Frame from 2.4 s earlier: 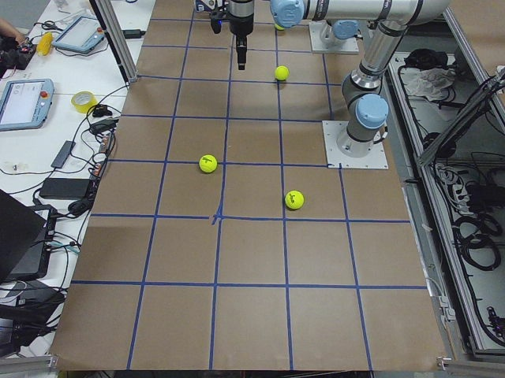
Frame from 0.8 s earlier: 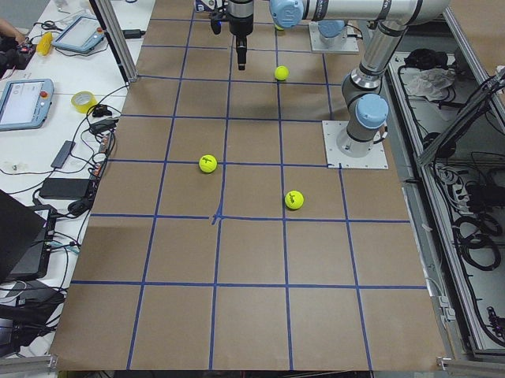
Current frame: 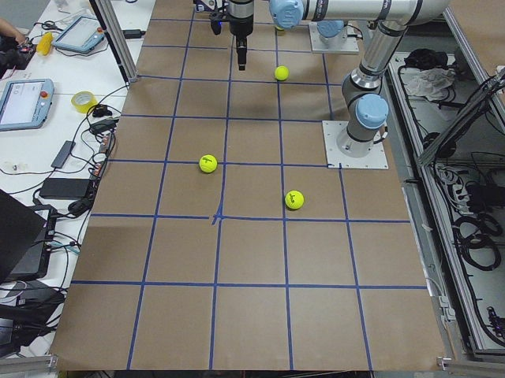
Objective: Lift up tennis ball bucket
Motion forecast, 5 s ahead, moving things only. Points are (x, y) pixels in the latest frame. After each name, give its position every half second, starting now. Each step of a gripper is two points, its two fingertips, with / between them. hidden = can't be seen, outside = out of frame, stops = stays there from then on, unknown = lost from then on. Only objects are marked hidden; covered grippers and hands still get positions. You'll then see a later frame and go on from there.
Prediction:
clear tennis ball can: (208, 5) (208, 3) (208, 1) (203, 6) (195, 19) (199, 41) (205, 59) (213, 72) (217, 79) (218, 85) (219, 87)
robot's right gripper: (196, 6)/outside (196, 10)/(198, 2) (195, 10)/(197, 3) (188, 2)/outside (184, 27)/(174, 19) (195, 58)/(181, 52) (215, 82)/(199, 78) (220, 89)/(204, 85) (224, 93)/(208, 90) (227, 96)/(208, 93) (221, 82)/(202, 77)

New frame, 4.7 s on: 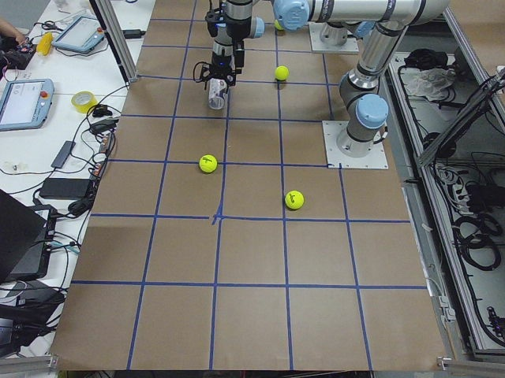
clear tennis ball can: (219, 87) (219, 87) (219, 87) (219, 87) (219, 87) (219, 87) (219, 87) (219, 87) (216, 87) (202, 83) (196, 80)
robot's left gripper: (238, 74)/(236, 57) (239, 76)/(237, 59) (230, 83)/(228, 65) (216, 99)/(214, 80) (211, 107)/(209, 88) (213, 107)/(210, 87) (215, 105)/(211, 86) (217, 104)/(212, 86) (214, 96)/(211, 90) (194, 82)/(193, 80) (179, 71)/(178, 70)
robot's right gripper: (226, 94)/(207, 90) (216, 62)/(197, 56) (212, 17)/(196, 10) outside outside outside outside stops

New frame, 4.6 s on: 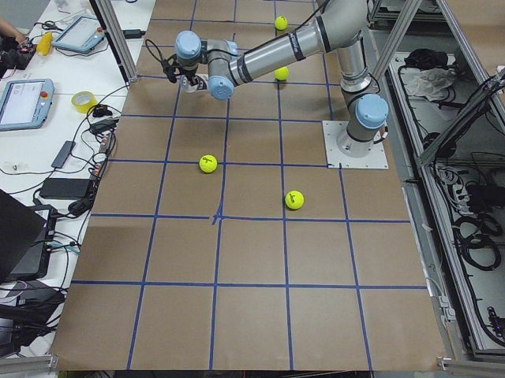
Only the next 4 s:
clear tennis ball can: (200, 82) (195, 80) (190, 78) (192, 80) stops
robot's left gripper: (190, 79)/(189, 77) (178, 70)/(177, 69) (182, 64)/(182, 63) (190, 63)/(190, 62) (191, 65)/(192, 61) (191, 58)/(194, 46) (194, 54)/(197, 39) (213, 70)/(215, 54) (228, 77)/(228, 60)

